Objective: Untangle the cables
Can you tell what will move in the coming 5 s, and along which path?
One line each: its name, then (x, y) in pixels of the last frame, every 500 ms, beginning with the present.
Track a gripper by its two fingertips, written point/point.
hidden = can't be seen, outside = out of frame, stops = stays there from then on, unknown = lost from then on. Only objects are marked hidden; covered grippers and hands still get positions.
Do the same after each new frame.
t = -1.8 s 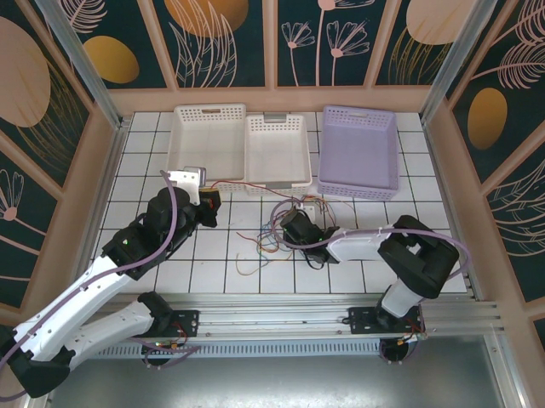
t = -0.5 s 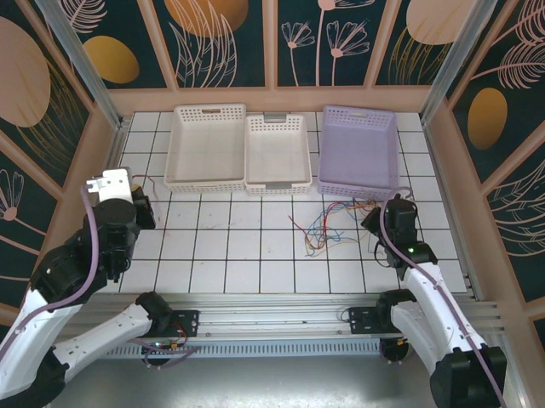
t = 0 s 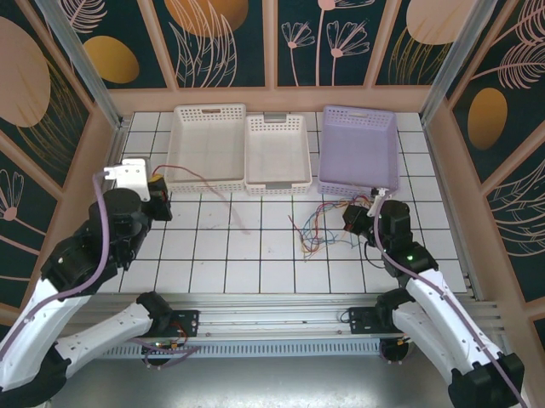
red cable: (203, 185) (203, 151) (217, 141) (229, 134) (189, 120) (179, 127) (203, 143) (216, 148) stops
blue cable: (320, 229) (307, 234) (291, 241) (279, 247) (279, 247) (277, 247) stops
red cable: (327, 220) (313, 221) (297, 229) (284, 235) (283, 235) (281, 234) (279, 234) stops
tangle of colored cables: (324, 227) (311, 230) (295, 237) (283, 241) (282, 241) (281, 241) (279, 241) stops
robot's left gripper: (158, 176)/(159, 176) (178, 132)/(179, 132) (176, 87)/(177, 87) (175, 116)/(175, 116) (144, 103)/(145, 103) (152, 113)/(153, 113) (183, 144)/(183, 144) (196, 171)/(200, 169) (187, 161)/(208, 156) (176, 148)/(206, 138) (222, 212)/(246, 210)
robot's right gripper: (346, 208)/(346, 208) (330, 211)/(330, 211) (308, 221)/(308, 221) (304, 223)/(304, 223) (303, 223)/(303, 223) (297, 223)/(297, 223) (293, 223)/(293, 223) (292, 224)/(292, 224) stops

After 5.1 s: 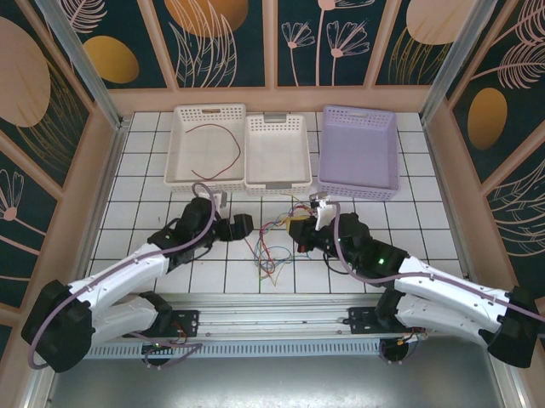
blue cable: (273, 247) (273, 247) (273, 247) (273, 247) (270, 244) (268, 241) (264, 241) (262, 241) (260, 239) (257, 237) (251, 226)
red cable: (275, 233) (275, 233) (274, 233) (273, 233) (272, 234) (272, 234) (271, 239) (269, 240) (272, 240) (275, 240) (289, 224)
robot's left gripper: (227, 222)/(250, 220) (248, 244)/(263, 246) (248, 248)/(261, 251) (253, 253)/(260, 255) (256, 253)/(260, 253) (255, 249)/(255, 249) (252, 245)/(252, 245) (252, 244)/(252, 244) (251, 244)/(252, 245) (247, 242)/(247, 242) (226, 230)/(226, 230)
robot's right gripper: (288, 221)/(288, 221) (288, 218)/(288, 218) (286, 218)/(286, 218) (285, 217)/(285, 217) (283, 218)/(283, 218) (285, 217)/(289, 216) (290, 224)/(301, 221) (264, 251)/(274, 248) (255, 244)/(262, 243) (260, 242)/(260, 242) (304, 221)/(304, 221)

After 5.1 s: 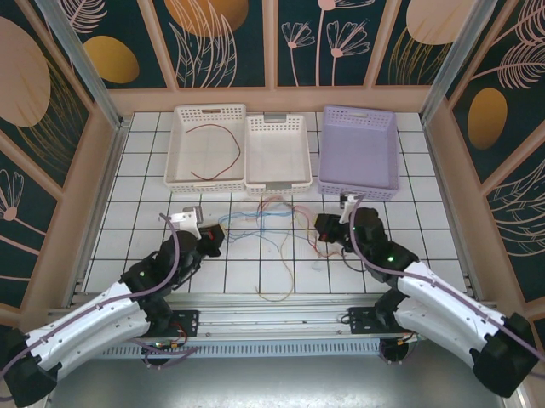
blue cable: (249, 223) (223, 214) (228, 204) (237, 198) (241, 199) (245, 200) (246, 200) (246, 200) (245, 199) (241, 192) (185, 165)
red cable: (294, 218) (251, 225) (248, 222) (252, 219) (253, 220) (253, 222) (254, 222) (254, 222) (255, 221) (283, 216) (298, 222)
tangle of colored cables: (278, 236) (239, 243) (235, 242) (238, 240) (239, 241) (241, 241) (241, 241) (241, 241) (242, 241) (269, 232) (291, 238)
robot's left gripper: (220, 225)/(221, 225) (203, 209)/(204, 209) (226, 195)/(226, 195) (229, 189)/(229, 189) (235, 190)/(236, 190) (236, 190)/(237, 190) (237, 190)/(238, 190) (237, 190)/(238, 190) (235, 190)/(235, 190) (211, 176)/(212, 176) (147, 140)/(148, 140)
robot's right gripper: (316, 217)/(316, 217) (334, 217)/(334, 217) (274, 244)/(284, 239) (280, 230)/(295, 228) (283, 224)/(299, 223) (279, 234)/(293, 233) (280, 234)/(290, 234) (285, 226)/(290, 226) (291, 224)/(292, 224) (331, 225)/(332, 225) (351, 232)/(351, 233)

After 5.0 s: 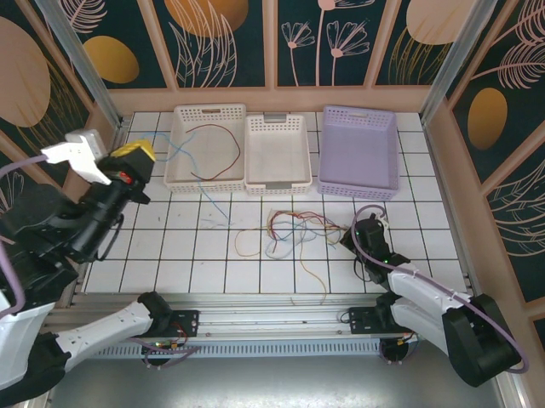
blue cable: (185, 165) (193, 158) (221, 143) (264, 124) (267, 127) (284, 138) (286, 151) (283, 156) (277, 160) stops
robot's left gripper: (148, 141)/(149, 141) (130, 123)/(130, 123) (184, 105)/(185, 105) (233, 81)/(234, 81) (258, 82)/(259, 83) (277, 113)/(278, 113) (275, 139)/(276, 139) (269, 150)/(278, 150) (263, 147)/(284, 147) (276, 210)/(297, 218) (284, 233)/(304, 243)

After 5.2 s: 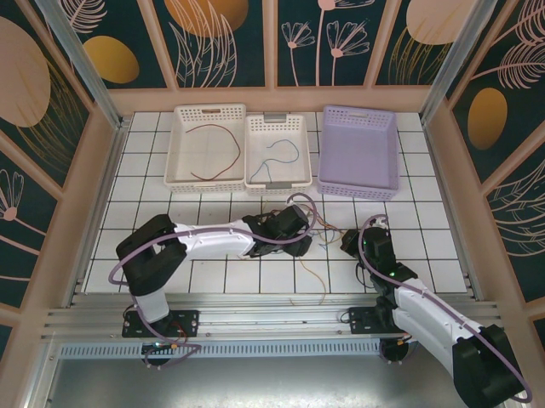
red cable: (298, 217) (298, 217) (308, 215) (311, 206) (309, 199) (298, 209) (298, 205) (291, 186) (268, 157) (244, 151) (215, 156)
tangle of colored cables: (290, 235) (290, 235) (291, 228) (287, 209) (272, 186) (218, 153) (195, 203) (230, 208) (216, 241) (223, 235) (223, 235)
robot's left gripper: (286, 232)/(304, 241) (292, 233)/(295, 235) (294, 202)/(294, 202) (274, 160)/(274, 160) (246, 126)/(247, 126) (190, 100)/(191, 100) (186, 120)/(187, 120) (198, 162)/(199, 162) (201, 197)/(202, 197) stops
robot's right gripper: (347, 233)/(348, 234) (346, 234)/(347, 234) (347, 236)/(348, 236) (345, 232)/(346, 232) (346, 236)/(346, 236) (346, 236)/(346, 237) (347, 235)/(347, 235) (340, 201)/(341, 201) (334, 165)/(334, 165) (305, 135)/(305, 135) (264, 127)/(265, 127)

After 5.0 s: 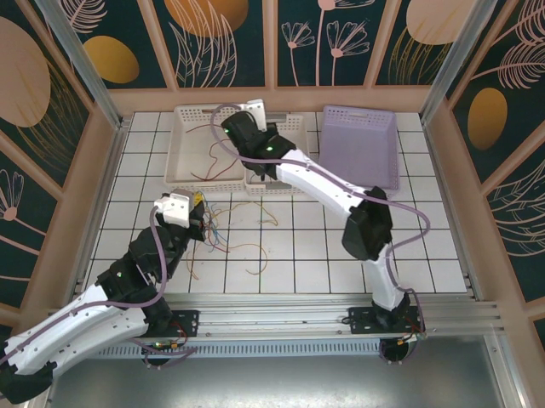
red cable: (215, 156) (190, 153) (181, 156) (182, 156) (183, 155) (193, 158) (203, 162) stops
tangle of colored cables: (223, 235) (223, 235) (223, 235) (223, 235) (223, 235) (223, 235) (223, 235) (223, 235) (233, 237) (247, 233) (261, 228)
robot's left gripper: (198, 194)/(199, 194) (197, 194)/(198, 194) (197, 194)/(198, 194) (198, 194)/(198, 194) (198, 194)/(198, 194) (198, 194)/(198, 194) (198, 194)/(198, 194) (198, 194)/(198, 194) (214, 194)/(215, 194) (247, 171)/(247, 171) (282, 164)/(283, 164)
robot's right gripper: (264, 127)/(265, 127) (242, 136)/(243, 136) (231, 158)/(232, 157) (229, 169)/(230, 168) (229, 169)/(229, 169) (225, 170)/(231, 167) (213, 159)/(229, 151) (208, 143)/(228, 135) (240, 150)/(273, 138) (294, 181)/(327, 173) (299, 222)/(321, 213)

